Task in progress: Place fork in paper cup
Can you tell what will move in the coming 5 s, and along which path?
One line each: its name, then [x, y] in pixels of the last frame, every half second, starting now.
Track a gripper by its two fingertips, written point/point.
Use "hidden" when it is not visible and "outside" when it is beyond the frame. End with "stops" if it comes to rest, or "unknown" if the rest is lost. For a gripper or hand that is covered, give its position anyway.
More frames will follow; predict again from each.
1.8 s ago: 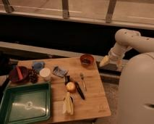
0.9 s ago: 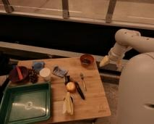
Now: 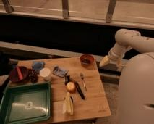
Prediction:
robot's right gripper: [102, 66]/[117, 66] [100, 67]/[115, 66] [90, 70]/[104, 67] [83, 71]/[96, 67] [80, 75]/[93, 69] [79, 76]/[92, 71] [78, 81]/[90, 76] [79, 82]/[91, 78] [82, 82]/[88, 80] [85, 81]/[85, 81] [85, 79]/[86, 78]

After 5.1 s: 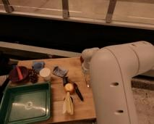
metal fork: [86, 77] [79, 68] [70, 57] [56, 48] [55, 48] [52, 51] [40, 58] [32, 63] [38, 60] [42, 60] [43, 63]
robot's right gripper: [85, 78]/[86, 78] [83, 68]/[83, 67] [72, 58]/[73, 58] [58, 50]/[58, 50] [57, 50]/[58, 49] [53, 52]/[54, 52] [39, 59]/[40, 59] [32, 63]/[33, 62] [38, 59]/[39, 59] [42, 61]/[43, 60] [43, 64]/[44, 63]

